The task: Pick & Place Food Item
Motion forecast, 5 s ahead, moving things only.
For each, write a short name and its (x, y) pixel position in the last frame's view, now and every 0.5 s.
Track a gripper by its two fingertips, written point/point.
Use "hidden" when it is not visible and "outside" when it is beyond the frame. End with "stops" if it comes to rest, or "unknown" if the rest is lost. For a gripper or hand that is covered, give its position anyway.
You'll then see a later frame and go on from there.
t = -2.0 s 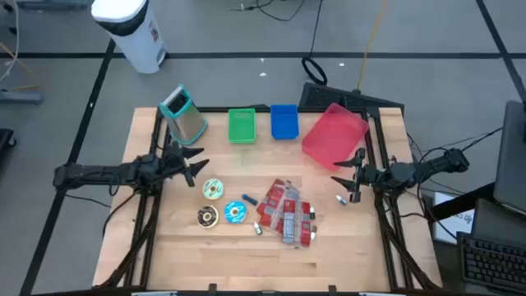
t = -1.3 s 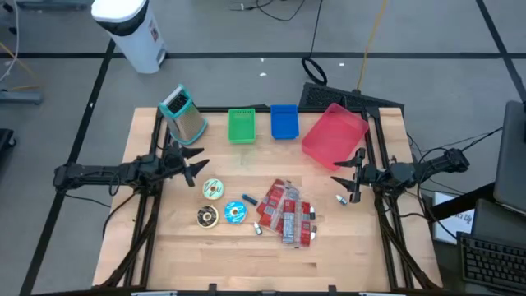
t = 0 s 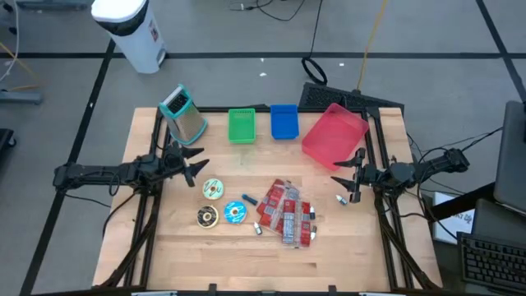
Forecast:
robot's left gripper: (205, 150)/(210, 161) (205, 150)/(210, 161) (205, 150)/(210, 161) (205, 150)/(210, 161) (205, 150)/(210, 161) (205, 150)/(210, 161) (205, 151)/(210, 160) (204, 149)/(209, 157) (208, 151)/(210, 159) (224, 159)/(227, 170) (253, 170)/(256, 183)

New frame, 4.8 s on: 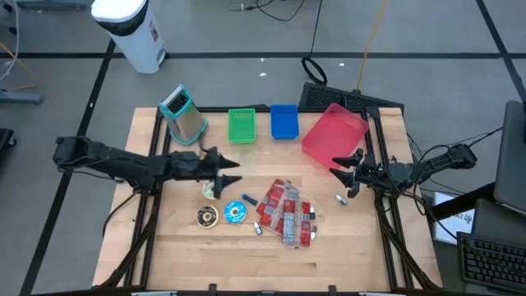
robot's left gripper: (241, 167)/(243, 179) (264, 183)/(265, 195) (264, 186)/(268, 195) (275, 190)/(279, 199) (277, 190)/(281, 199) (275, 190)/(280, 199) (277, 193)/(282, 202) (277, 195)/(279, 199) (277, 194)/(279, 196) (278, 194)/(282, 203) (280, 196)/(283, 203)

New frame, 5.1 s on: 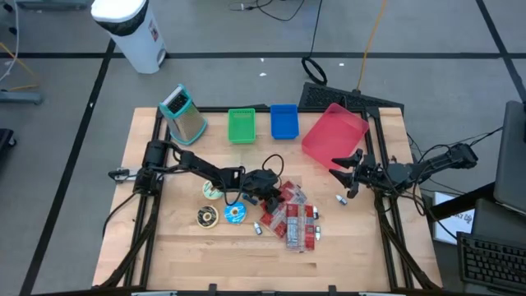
red snack packet: (284, 202) (284, 203) (279, 192) (271, 172) (265, 159) (267, 155) (268, 150) (269, 150) (269, 151) (267, 152) (268, 163)
small dark bottle: (316, 213) (317, 213) (320, 214) (323, 210) (330, 210) stops
robot's left gripper: (280, 197)/(282, 202) (283, 195)/(283, 195) (280, 176)/(280, 176) (273, 168)/(273, 168) (269, 157)/(269, 157) (273, 153)/(273, 153) (274, 151)/(274, 151) (275, 151)/(275, 151) (275, 156)/(275, 156) (274, 154)/(274, 154) (277, 169)/(277, 169)
robot's right gripper: (329, 171)/(331, 161) (329, 171)/(331, 161) (329, 171)/(331, 161) (329, 170)/(331, 162) (324, 170)/(326, 162) (304, 190)/(304, 178) (286, 167)/(286, 165) (289, 156)/(287, 158) (291, 150)/(289, 152) stops

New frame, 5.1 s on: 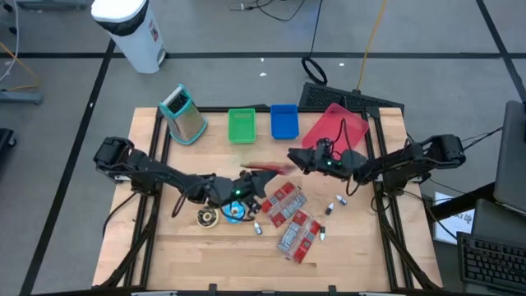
red snack packet: (269, 168) (274, 166) (269, 162) (270, 161) (277, 159) (287, 161) (288, 160) (287, 163) (294, 177) (312, 206) (317, 215)
robot's left gripper: (278, 172)/(278, 172) (277, 169)/(277, 169) (275, 162)/(275, 162) (275, 160)/(275, 160) (279, 155)/(279, 155) (278, 154)/(278, 154) (278, 154)/(278, 154) (278, 154)/(278, 154) (269, 142)/(271, 149) (274, 170)/(268, 186) (271, 186)/(262, 199)
robot's right gripper: (289, 150)/(287, 154) (290, 156)/(286, 157) (290, 179)/(289, 167) (290, 176)/(294, 163) (294, 172)/(300, 162) (291, 170)/(295, 159) (279, 173)/(282, 160) (280, 169)/(280, 167) (293, 178)/(293, 178) (320, 221)/(320, 220) (324, 223)/(323, 223)

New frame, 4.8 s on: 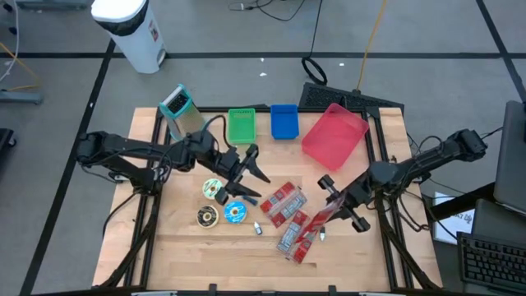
red snack packet: (321, 217) (311, 211) (302, 205) (301, 185) (317, 157) (339, 133) (341, 126) (338, 130) (337, 131) (334, 133) (332, 139)
robot's left gripper: (270, 184)/(261, 197) (285, 193)/(277, 204) (289, 192)/(281, 210) (285, 161)/(284, 179) (279, 161)/(276, 177) (264, 140)/(264, 155) stops
robot's right gripper: (324, 222)/(323, 222) (316, 221)/(315, 220) (303, 214)/(303, 213) (297, 191)/(297, 190) (315, 159)/(316, 159) (339, 133)/(339, 132) (345, 130)/(345, 129) (342, 135)/(343, 134) (340, 136)/(345, 132) (337, 132)/(345, 127) (340, 123)/(348, 119)

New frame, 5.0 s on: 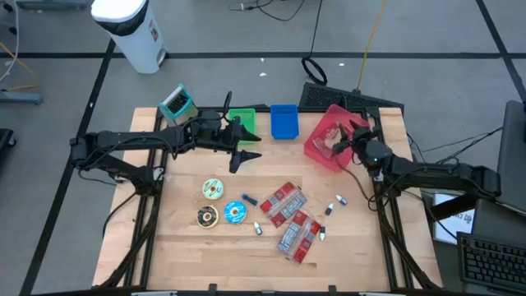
red snack packet: (298, 236) (298, 236) (298, 236) (298, 236) (298, 236) (298, 236) (299, 236) (302, 235) (304, 234) (308, 231) (294, 223)
robot's left gripper: (261, 141)/(261, 155) (259, 152)/(259, 167) (248, 152)/(246, 168) (243, 174)/(237, 189) (268, 208)/(266, 224) (280, 234)/(275, 250) (278, 229)/(272, 242) (284, 240)/(277, 249) (287, 235)/(283, 243) (288, 239)/(288, 239) (290, 209)/(290, 209)
robot's right gripper: (340, 123)/(349, 119) (323, 157)/(324, 148) (336, 191)/(332, 180) (325, 190)/(325, 179) (321, 193)/(321, 182) (321, 199)/(320, 188) stops

